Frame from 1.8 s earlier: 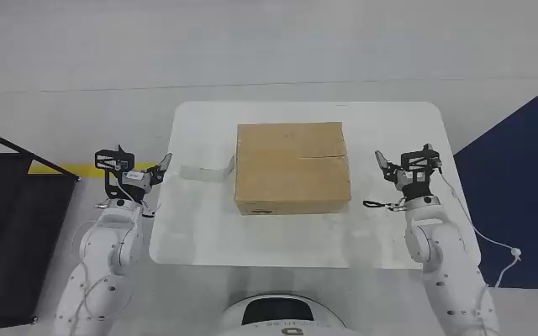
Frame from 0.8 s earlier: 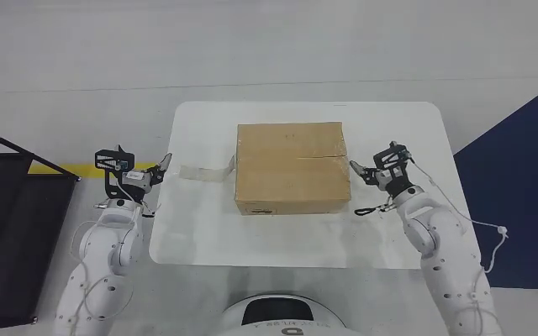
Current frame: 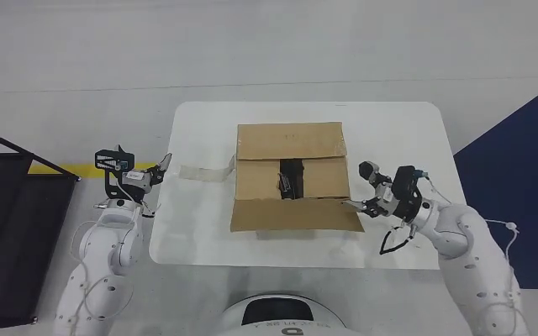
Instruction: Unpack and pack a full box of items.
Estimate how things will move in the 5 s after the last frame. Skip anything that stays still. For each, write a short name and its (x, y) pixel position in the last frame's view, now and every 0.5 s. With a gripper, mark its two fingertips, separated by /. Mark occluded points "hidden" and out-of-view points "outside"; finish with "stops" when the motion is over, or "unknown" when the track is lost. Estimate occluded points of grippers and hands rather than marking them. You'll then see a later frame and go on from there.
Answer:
robot's right gripper: (341, 206)/(361, 164) (343, 220)/(364, 178) (357, 202)/(380, 160) (346, 165)/(375, 136) (342, 155)/(373, 128) (330, 155)/(363, 128) (340, 104)/(381, 90) (330, 102)/(370, 96) (322, 94)/(354, 91) (320, 114)/(318, 100) (287, 132)/(295, 129)

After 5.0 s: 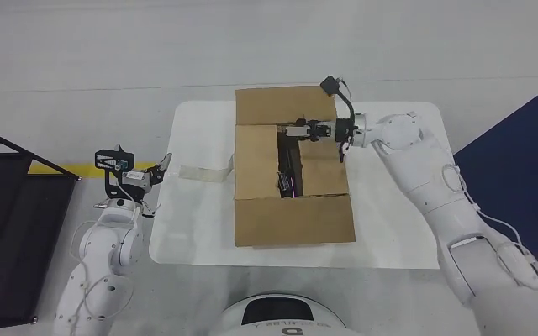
robot's right gripper: (287, 132)/(295, 129) (266, 149)/(286, 153) (263, 136)/(264, 148) (244, 144)/(251, 152) (263, 141)/(283, 152) (246, 143)/(261, 159) (212, 154)/(235, 163) (201, 164)/(227, 171) (198, 171)/(227, 176) (255, 114)/(262, 127) (318, 125)/(308, 133)

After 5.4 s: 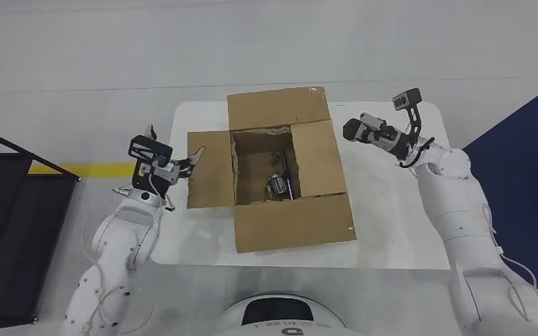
robot's left gripper: (148, 127)/(206, 150) (242, 132)/(272, 171) (276, 125)/(310, 163) (298, 117)/(334, 156) (325, 123)/(356, 163) (235, 98)/(291, 123) (135, 138)/(193, 141) (141, 145)/(195, 149) stops
robot's right gripper: (363, 116)/(344, 126) (350, 127)/(340, 145) (366, 124)/(340, 149) (413, 111)/(372, 136) (457, 118)/(402, 138) (392, 119)/(358, 140) (331, 117)/(322, 132) (292, 137)/(310, 145) (285, 158)/(321, 164) (282, 167)/(321, 171) (290, 169)/(311, 170)

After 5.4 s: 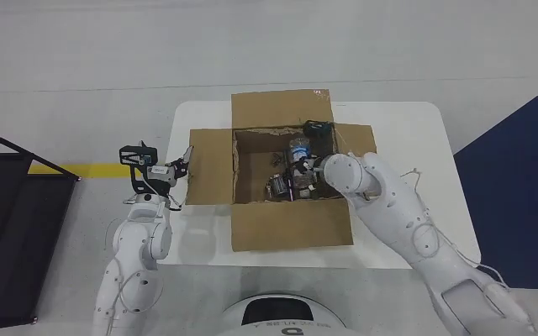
clear plastic water bottle: (302, 167) (348, 171) (394, 174) (420, 177) (418, 179) stops
robot's right gripper: (290, 162)/(304, 162) (323, 153)/(329, 149) (421, 168)/(413, 168) (419, 169)/(414, 179) (415, 177)/(412, 191) (453, 150)/(436, 181) (378, 125)/(386, 141) (357, 133)/(372, 144) (289, 170)/(328, 156) (280, 177)/(295, 168) (281, 177)/(296, 170)

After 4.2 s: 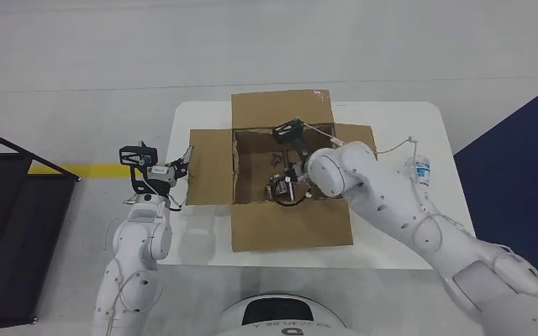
long metal rod: (289, 177) (289, 177) (289, 177) (287, 176) (278, 170) (310, 144) (351, 171) (391, 197) (384, 196) stops
short metal cylinder: (278, 186) (278, 186) (278, 186) (276, 184) (270, 179) (282, 171) stops
robot's right gripper: (281, 172)/(304, 160) (279, 175)/(294, 167) (279, 176)/(294, 169) (282, 177)/(289, 174) (274, 162)/(276, 162) (307, 139)/(309, 139) (384, 156)/(385, 156) (390, 191)/(392, 192) (383, 189)/(385, 190) stops

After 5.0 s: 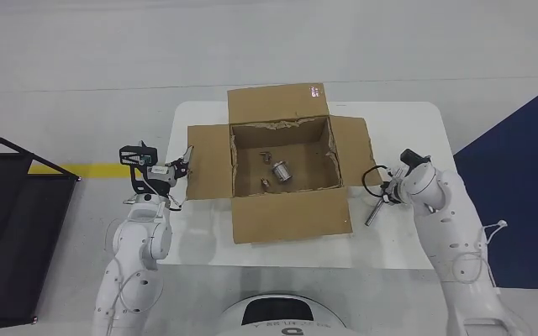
short metal cylinder: (282, 172) (282, 172) (282, 172) (282, 172) (282, 172) (282, 172) (282, 172) (282, 172) (283, 166) (306, 161) (341, 158)
robot's right gripper: (384, 191)/(386, 192) (383, 186)/(394, 194) (399, 154)/(422, 176) (362, 148)/(398, 156) (312, 163)/(355, 144) (272, 169)/(304, 136) (268, 178)/(300, 150) (267, 182)/(298, 160) (274, 159)/(285, 153) (308, 148)/(323, 142) (337, 151)/(354, 148)

